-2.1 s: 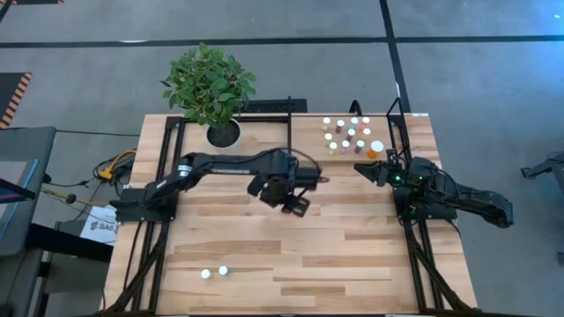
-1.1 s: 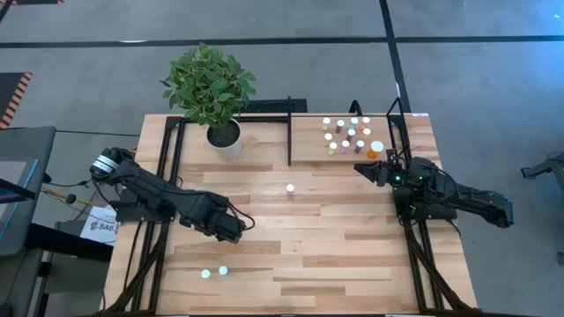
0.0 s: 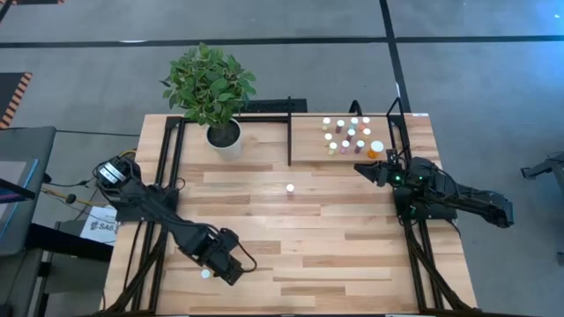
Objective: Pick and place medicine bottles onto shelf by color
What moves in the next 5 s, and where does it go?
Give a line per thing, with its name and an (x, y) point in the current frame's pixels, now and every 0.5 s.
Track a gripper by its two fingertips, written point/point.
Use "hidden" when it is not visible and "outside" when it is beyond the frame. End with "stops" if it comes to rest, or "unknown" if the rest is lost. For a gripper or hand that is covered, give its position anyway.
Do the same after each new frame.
robot's left gripper: (223, 261)/(230, 269) (217, 258)/(234, 273) (217, 264)/(233, 280) (221, 267)/(230, 276) (224, 269)/(227, 273) (236, 254)/(239, 259) (256, 208)/(260, 212) (267, 186)/(271, 188) (267, 178)/(272, 181) (271, 180)/(275, 183) (274, 182)/(277, 186)

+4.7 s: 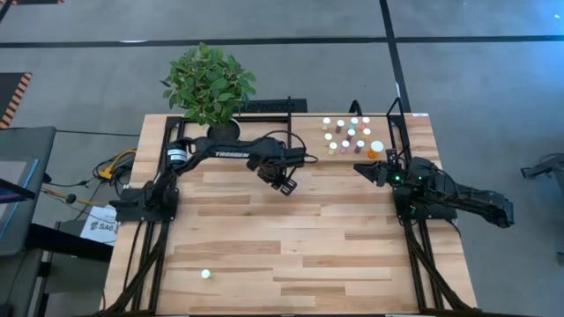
robot's left gripper: (272, 181)/(276, 185) (274, 183)/(278, 187) (273, 187)/(277, 191) (273, 186)/(278, 191) (268, 174)/(280, 185) (262, 165)/(276, 178) (221, 175)/(235, 188) (195, 216)/(208, 226) (197, 251)/(209, 262) (202, 270)/(216, 281) (203, 270)/(216, 281)

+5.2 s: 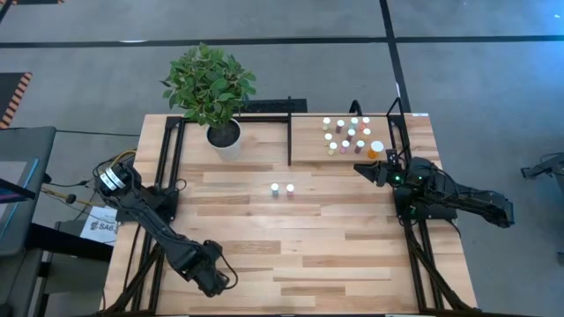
robot's left gripper: (201, 272)/(214, 282) (208, 276)/(211, 279) (214, 265)/(218, 270) (228, 245)/(231, 250) (252, 222)/(256, 226) (273, 204)/(277, 206) (286, 204)/(291, 206) (285, 204)/(289, 207) (282, 207)/(286, 210) (280, 202)/(288, 207) (279, 185)/(292, 195)

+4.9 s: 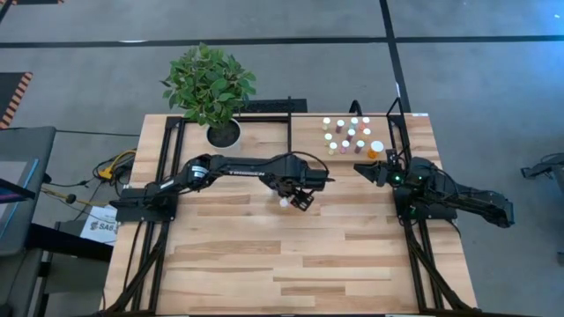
robot's left gripper: (280, 190)/(292, 200) (272, 168)/(284, 180) (223, 161)/(232, 167) (227, 166)/(233, 172) (228, 168)/(230, 175) (220, 168)/(221, 175) stops
robot's right gripper: (353, 167)/(354, 165) (353, 167)/(354, 165) (353, 167)/(354, 165) (353, 167)/(354, 165) (353, 167)/(354, 165) (353, 167)/(354, 165) (353, 167)/(354, 165) (353, 167)/(354, 165) (353, 167)/(354, 165) (356, 162)/(355, 160) (372, 144)/(366, 143)

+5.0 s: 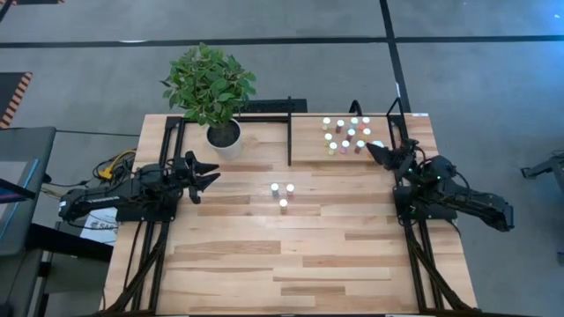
robot's right gripper: (372, 144)/(366, 143) (373, 134)/(368, 133) (335, 138)/(335, 140) (310, 163)/(313, 171) (303, 170)/(309, 179) (308, 174)/(318, 182) (297, 180)/(305, 189) (284, 182)/(293, 190) (290, 184)/(300, 192) (284, 185)/(296, 192) (284, 185)/(296, 189)

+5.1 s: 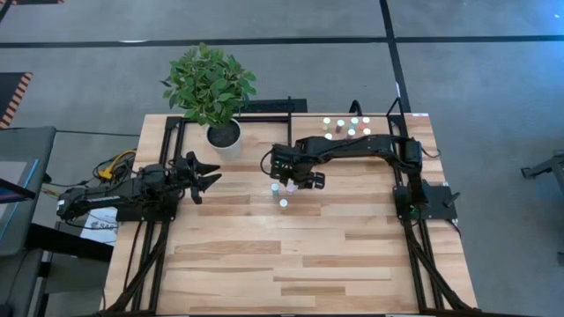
robot's right gripper: (285, 186)/(297, 189) (285, 185)/(298, 186) (283, 186)/(296, 185) (283, 189)/(295, 187) (282, 192)/(294, 191) (286, 192)/(298, 190) (285, 194)/(297, 191) (285, 193)/(297, 190) (284, 192)/(296, 189) (287, 194)/(299, 192) (302, 196)/(314, 193)

